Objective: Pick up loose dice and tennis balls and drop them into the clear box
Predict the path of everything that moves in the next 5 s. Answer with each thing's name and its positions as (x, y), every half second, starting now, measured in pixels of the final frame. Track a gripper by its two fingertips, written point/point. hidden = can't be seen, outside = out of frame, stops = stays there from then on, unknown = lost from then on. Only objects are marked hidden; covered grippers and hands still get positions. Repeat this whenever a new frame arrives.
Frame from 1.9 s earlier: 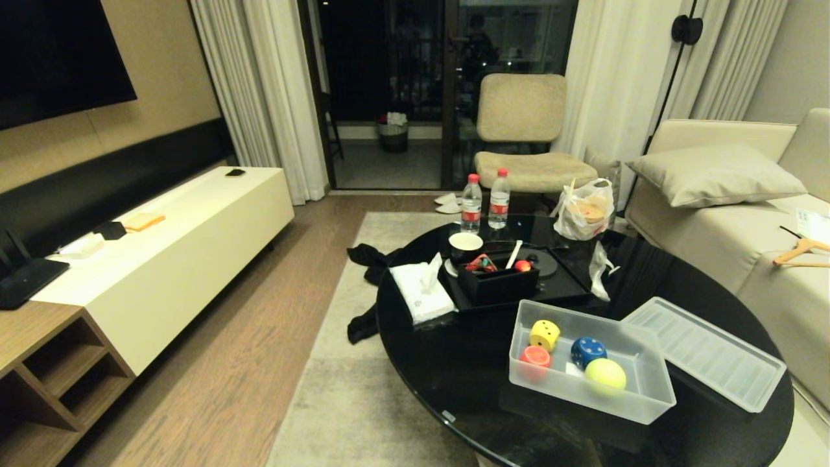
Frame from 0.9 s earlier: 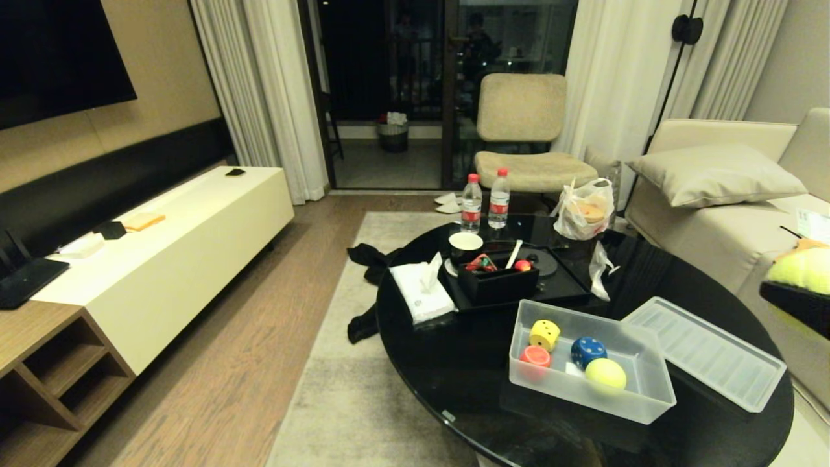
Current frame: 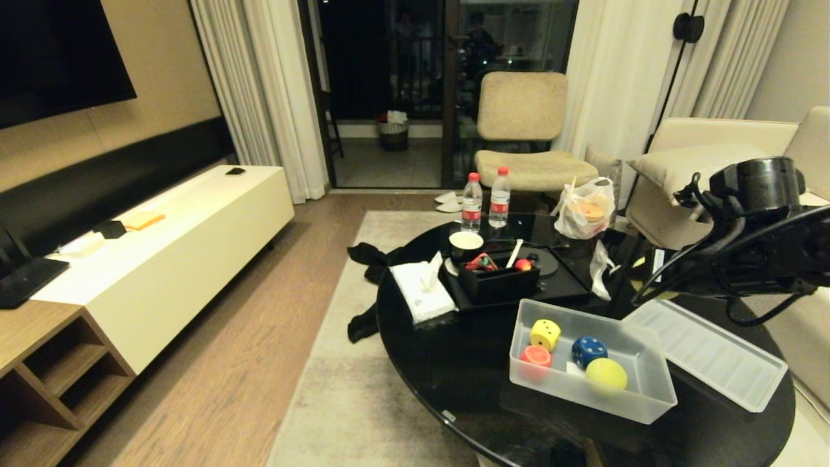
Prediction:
yellow tennis ball: (652, 275) (635, 299) (633, 316) (638, 329) (644, 342) (643, 345) (641, 345) (638, 353) (632, 352) (626, 351) (621, 350)
robot's right gripper: (641, 263)/(676, 269) (617, 283)/(648, 289) (604, 309)/(634, 315) (615, 322)/(645, 329) (624, 328)/(655, 335) (624, 326)/(655, 333) (623, 328)/(654, 335) (619, 334)/(649, 341) (614, 339)/(644, 346) (606, 334)/(652, 345) (608, 315)/(662, 327)

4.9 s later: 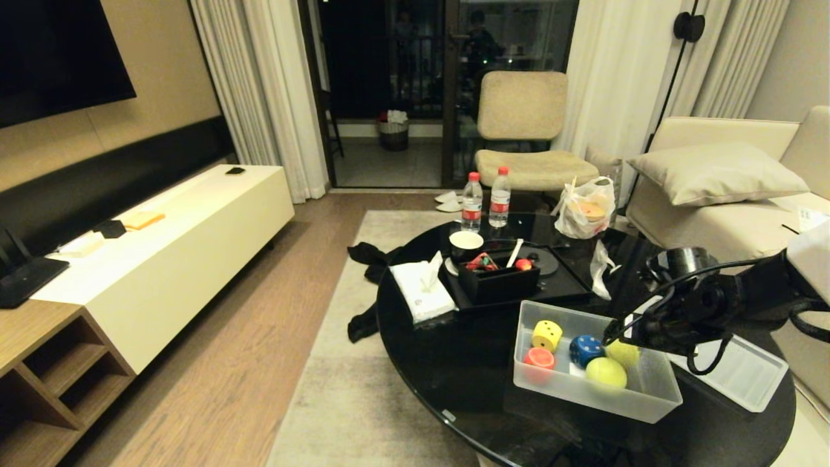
robot's right gripper: (607, 320)/(661, 332) (634, 288)/(662, 294) (665, 275)/(666, 275) (729, 328)/(730, 328) (817, 415)/(819, 415) outside outside outside outside outside outside

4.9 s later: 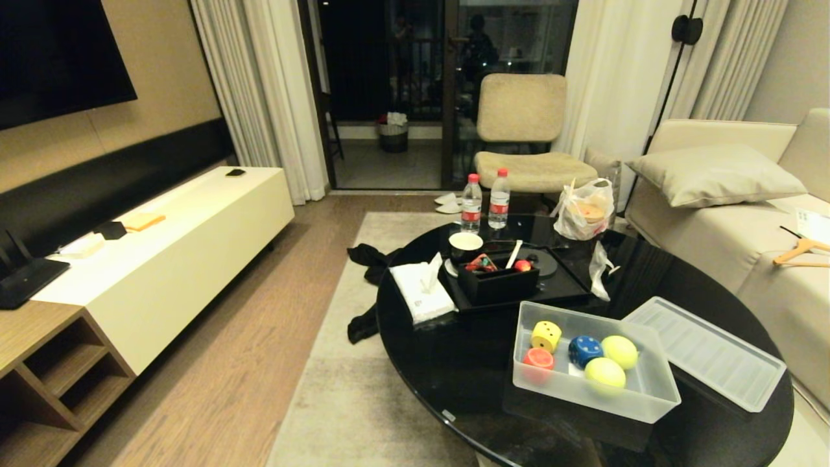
yellow tennis ball: (620, 352) (620, 352) (609, 336) (598, 320) (585, 301) (570, 278) (558, 259) (552, 249) (550, 246) (557, 246) (579, 247)
clear plastic box: (595, 362) (595, 362) (585, 345) (574, 327) (561, 307) (547, 282) (536, 262) (530, 252) (528, 250) (534, 250) (559, 250)

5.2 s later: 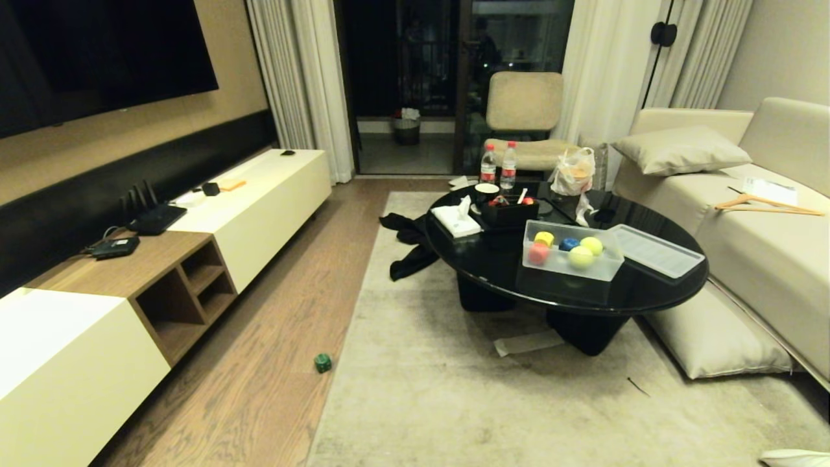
yellow tennis ball: (590, 248) (618, 248) (648, 251) (675, 252) (691, 251) (707, 250) (721, 249) stops
wooden die: hidden hidden (7, 415) (38, 420) (58, 421) (78, 421) (96, 422) stops
clear plastic box: (572, 250) (601, 251) (630, 254) (659, 255) (674, 255) (689, 254) (703, 253) stops
robot's left gripper: outside outside outside outside outside outside outside outside outside outside (38, 329)/(40, 329)

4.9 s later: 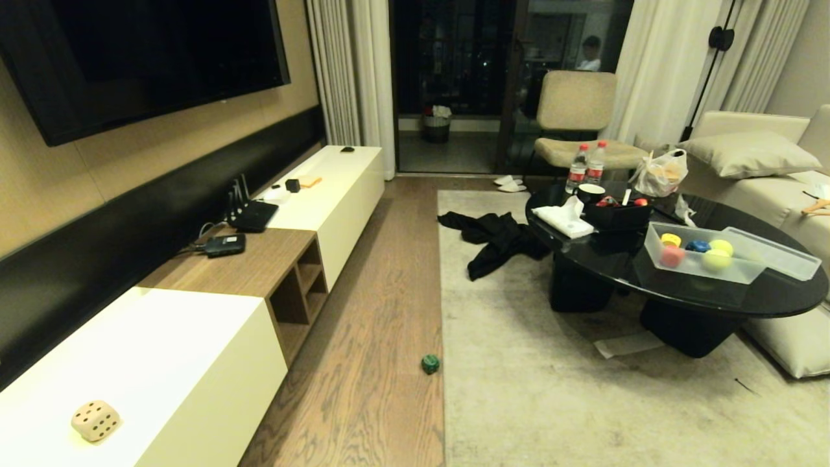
robot's left gripper: (32, 347)/(34, 347) (71, 293)/(73, 293) (87, 325)/(88, 325) (87, 357)/(89, 357) (96, 363)/(97, 363) (80, 360)/(112, 364) (65, 368)/(117, 373) (64, 382)/(123, 387) (70, 391)/(130, 395) (76, 398)/(136, 402) (79, 400)/(138, 404)

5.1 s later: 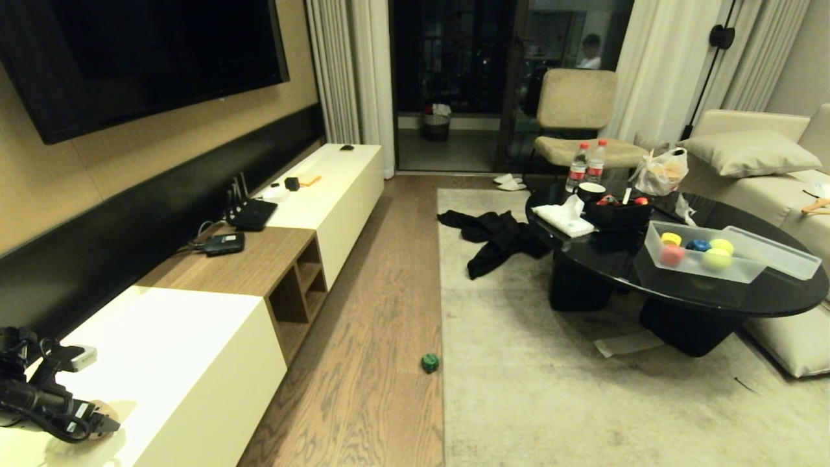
wooden die: (96, 422) (94, 420) (90, 414) (84, 401) (78, 387) (74, 376) stops
robot's left gripper: (80, 400)/(139, 404) (95, 402)/(127, 405) (95, 401)/(124, 403) (87, 386)/(117, 388) (79, 365)/(110, 368) stops

